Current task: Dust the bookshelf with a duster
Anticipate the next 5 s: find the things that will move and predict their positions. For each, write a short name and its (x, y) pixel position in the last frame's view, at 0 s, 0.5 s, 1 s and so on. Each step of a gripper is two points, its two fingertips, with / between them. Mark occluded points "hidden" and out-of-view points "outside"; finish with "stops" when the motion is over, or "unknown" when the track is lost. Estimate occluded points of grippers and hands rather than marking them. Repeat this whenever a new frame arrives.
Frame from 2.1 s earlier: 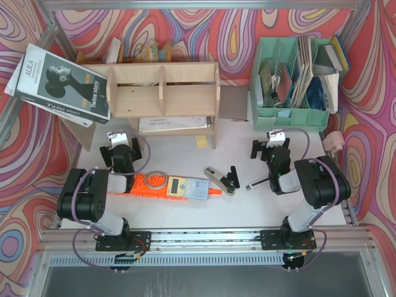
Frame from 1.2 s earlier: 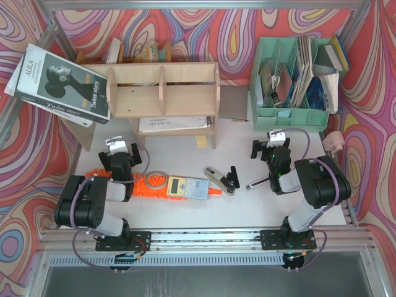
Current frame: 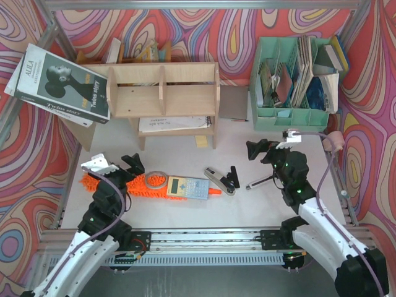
robot's left gripper: (116, 162)/(136, 153) (105, 179)/(119, 162) (130, 180)/(146, 167) (142, 185)/(150, 179) (145, 187)/(150, 182) (146, 187)/(151, 182) (147, 187)/(151, 183) (147, 187)/(151, 184) (147, 187)/(150, 184) (143, 186)/(145, 184) (144, 180)/(146, 178)
robot's right gripper: (248, 142)/(267, 141) (237, 152)/(255, 152) (232, 159)/(251, 158) (232, 164)/(251, 164) stops

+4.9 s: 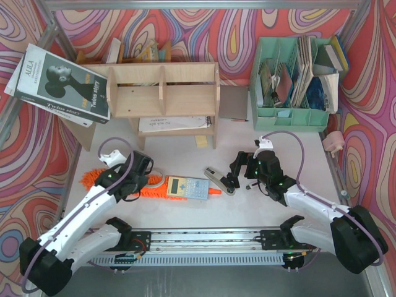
tape ring: (153, 178) (164, 160) (169, 160) (169, 163) stops
robot's left gripper: (142, 182)/(144, 180) (154, 164)/(156, 163) (160, 162)/(162, 160) (156, 164)/(165, 156) (138, 170)/(156, 158) (132, 180)/(149, 167) (132, 182)/(149, 170) stops
robot's right gripper: (231, 165)/(249, 165) (231, 165)/(249, 164) (231, 165)/(249, 164) (219, 168)/(236, 162) (199, 188)/(211, 170) (186, 194)/(194, 173) (181, 197)/(186, 176) (181, 197)/(187, 176) stops

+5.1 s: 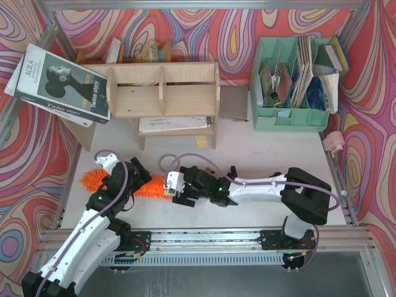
orange fluffy duster: (147, 186) (147, 186) (147, 186) (147, 186) (147, 186) (147, 186) (147, 186) (148, 185) (150, 182) (148, 180) (143, 178)
yellow and blue calculator: (186, 188) (181, 203) (180, 209) stops
robot's left gripper: (130, 184)/(147, 172) (129, 184)/(146, 172) (128, 184)/(146, 172) (128, 184)/(145, 172) (126, 186)/(144, 173) (124, 194)/(136, 177) (131, 199)/(140, 182) (137, 194)/(144, 178) (142, 184)/(144, 178) (138, 180)/(139, 177) (134, 175)/(135, 171)
robot's right gripper: (181, 196)/(185, 179) (176, 214)/(178, 196) (177, 219)/(179, 201) (175, 220)/(177, 200) (176, 218)/(179, 198) (178, 206)/(184, 186) (183, 198)/(192, 179) (187, 196)/(197, 177) (190, 192)/(200, 174) (188, 194)/(197, 176) (186, 198)/(193, 179)

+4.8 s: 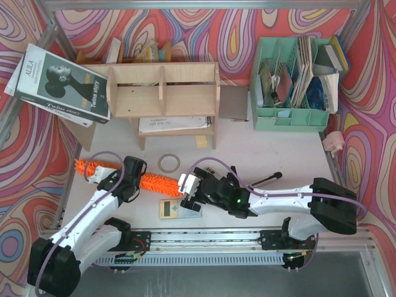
orange fluffy duster: (144, 179) (141, 174) (141, 173) (142, 172) (143, 171) (141, 173) (133, 178) (123, 179) (120, 176) stops
robot's left gripper: (135, 179)/(136, 176) (133, 172)/(134, 168) (135, 172)/(135, 169) (135, 170)/(136, 167) (136, 170)/(136, 166) (134, 174)/(134, 168) (131, 186)/(133, 166) (132, 176)/(132, 172) (129, 173)/(130, 169) (130, 169)/(130, 166) (128, 171)/(129, 164)
robot's right gripper: (186, 197)/(193, 178) (187, 196)/(194, 178) (184, 191)/(191, 173) (183, 189)/(188, 174) (184, 188)/(188, 178) (185, 188)/(186, 182) (180, 192)/(182, 186) (175, 193)/(176, 186) (175, 194)/(178, 183) (174, 192)/(177, 184) (174, 191)/(175, 185)

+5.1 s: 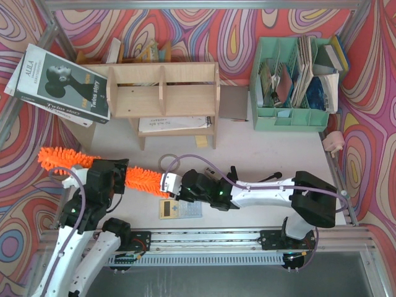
orange fluffy duster: (119, 175) (121, 175) (126, 177) (133, 175) (124, 164) (104, 148) (91, 135) (106, 139) (99, 132) (89, 123) (85, 119)
robot's left gripper: (126, 175)/(127, 160) (92, 171)/(99, 149) (77, 151)/(100, 138) (95, 154)/(121, 151) (71, 166)/(96, 158) (62, 171)/(86, 159) (58, 173)/(82, 160) (61, 170)/(85, 157) (57, 174)/(81, 161) stops
robot's right gripper: (176, 192)/(177, 186) (180, 195)/(182, 189) (189, 202)/(190, 196) (187, 200)/(189, 194) (179, 193)/(182, 187) (166, 185)/(169, 179) (158, 165)/(160, 159) (171, 164)/(173, 158) (165, 152)/(167, 146) (162, 144)/(164, 138) (158, 139)/(160, 132)

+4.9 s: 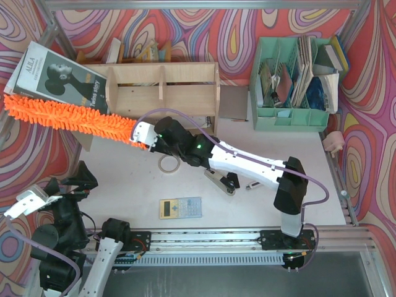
orange fluffy duster: (87, 121) (86, 120) (88, 120) (100, 128) (108, 132) (99, 124) (91, 117) (97, 120) (100, 124) (90, 128) (98, 130)
robot's right gripper: (160, 141)/(162, 135) (168, 151)/(169, 145) (160, 139)/(163, 133) (160, 140)/(162, 134) (173, 151)/(175, 145) (165, 141)/(167, 135) (155, 153)/(158, 147) (134, 175)/(139, 170) (138, 176)/(143, 172) (122, 181)/(127, 177) (133, 181)/(138, 177)

